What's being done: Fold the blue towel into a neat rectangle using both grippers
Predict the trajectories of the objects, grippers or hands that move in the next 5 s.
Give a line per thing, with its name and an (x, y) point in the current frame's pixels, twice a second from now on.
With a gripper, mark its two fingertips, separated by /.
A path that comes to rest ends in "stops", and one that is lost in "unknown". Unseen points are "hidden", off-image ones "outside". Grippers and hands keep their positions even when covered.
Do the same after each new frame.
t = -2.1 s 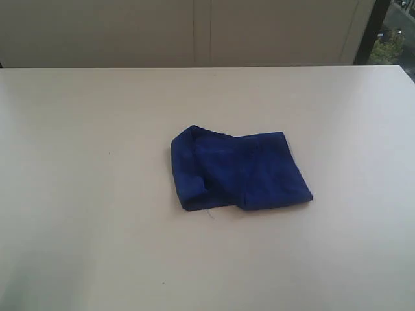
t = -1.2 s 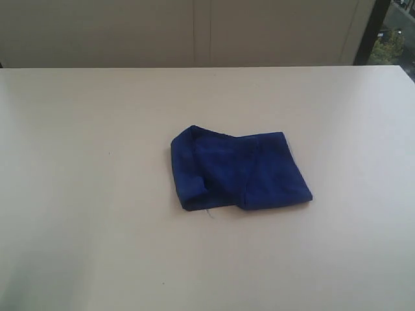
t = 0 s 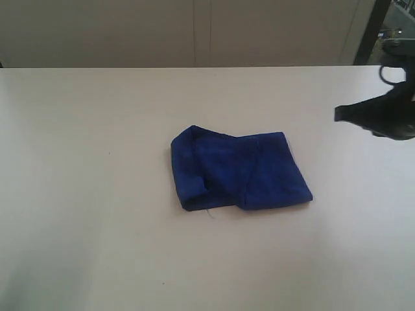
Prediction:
blue towel: (237, 170) (237, 170) (237, 170) (237, 170) (237, 170) (237, 170) (237, 170) (242, 168) (250, 168) stops
robot's right gripper: (365, 125)/(365, 125) (284, 125)/(284, 125) (252, 141)/(262, 143) (246, 142)/(257, 145) (243, 143)/(254, 147) (240, 141)/(249, 144) (245, 143)/(253, 145) (256, 129)/(257, 129) (268, 133)/(268, 133) stops

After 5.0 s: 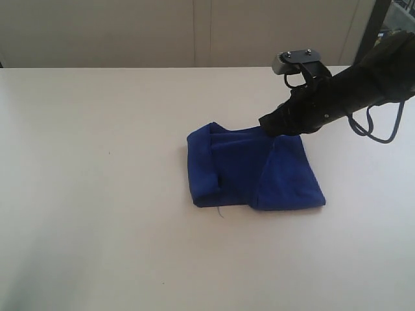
blue towel: (252, 168) (252, 168) (252, 168) (253, 169) (254, 169) (255, 170) (255, 170) (255, 170) (251, 166) (239, 169) (225, 191)
robot's left gripper: outside outside outside (120, 167)/(122, 169) (183, 165)/(189, 173) (211, 170)/(223, 198) (217, 172)/(226, 201) (220, 185)/(224, 198) (222, 162)/(223, 165) (146, 108)/(148, 111) (68, 58)/(72, 61)
robot's right gripper: (268, 133)/(268, 132) (268, 132)/(268, 132) (268, 132)/(268, 132) (270, 134)/(271, 134) (272, 137)/(273, 137) (273, 136)/(273, 136) (273, 136)/(274, 136) (273, 136)/(274, 136) (274, 134)/(275, 134) (298, 105)/(299, 105) (347, 80)/(348, 80)

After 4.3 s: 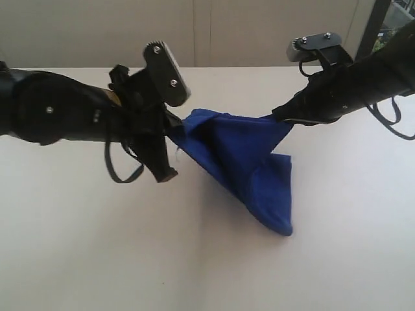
blue towel: (245, 161) (231, 182) (216, 204) (205, 218) (199, 220) (200, 216) (205, 208) (207, 206) (206, 210) (207, 203) (208, 196)
robot's left gripper: (182, 124)/(184, 127) (90, 76)/(93, 78) outside outside outside (6, 102)/(9, 102) outside outside (42, 129)/(45, 129) (54, 114)/(57, 114) (46, 114)/(49, 114)
robot's right gripper: (286, 119)/(286, 119) (322, 92)/(323, 91) (410, 50)/(411, 50) outside outside (375, 108)/(376, 108) outside outside (369, 124)/(370, 124) (366, 115)/(367, 115) (372, 114)/(373, 114)

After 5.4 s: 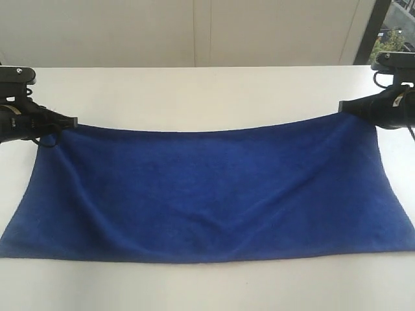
robot's left gripper: (53, 119)/(56, 118) (59, 124)/(62, 124) (60, 119)/(63, 119) (55, 122)/(68, 122) (48, 119)/(73, 119) (62, 119)/(64, 119) (70, 130)/(73, 131) (71, 130)/(73, 130) (71, 130)/(73, 130) (60, 118)/(73, 119) (39, 126)/(56, 129)
robot's right gripper: (367, 114)/(368, 114) (359, 117)/(360, 117) (358, 119)/(359, 120) (354, 119)/(363, 120) (354, 112)/(375, 113) (361, 116)/(361, 116) (357, 122)/(358, 122) (359, 138)/(359, 138) (363, 135)/(363, 135) (360, 122)/(361, 122) (371, 129)/(372, 129)

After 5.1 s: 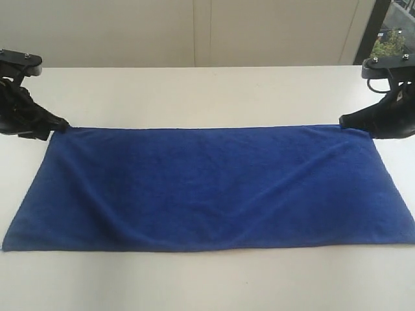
robot's left gripper: (38, 133)/(50, 134) (33, 193)/(36, 193) (35, 221)/(38, 222) (34, 234)/(36, 234) (30, 237)/(33, 238) (26, 242)/(29, 243) (30, 212)/(32, 212) stops
robot's right gripper: (374, 134)/(374, 134) (383, 158)/(384, 158) (381, 154)/(381, 154) (381, 154)/(381, 154) (381, 154)/(381, 154) (381, 153)/(381, 153) (384, 165)/(384, 165) (391, 213)/(392, 213) (392, 230)/(392, 230) (395, 237)/(395, 237) (404, 241)/(404, 241)

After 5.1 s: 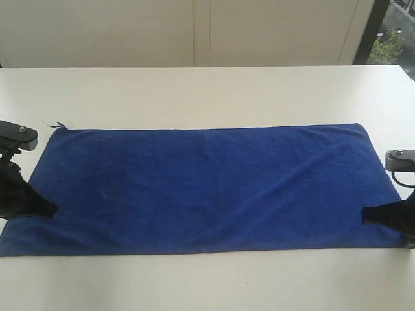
robot's left gripper: (31, 209)/(34, 210) (31, 209)/(34, 210) (31, 209)/(34, 209) (31, 209)/(34, 209) (31, 209)/(34, 209) (32, 208)/(34, 208) (34, 203)/(37, 203) (16, 160)/(19, 160) outside outside outside
robot's right gripper: (405, 242)/(405, 242) (397, 213)/(397, 213) (385, 233)/(385, 233) (389, 237)/(390, 237) (392, 239)/(392, 239) (397, 230)/(397, 230) (383, 173)/(383, 173) (382, 161)/(382, 161) (384, 157)/(384, 157) stops

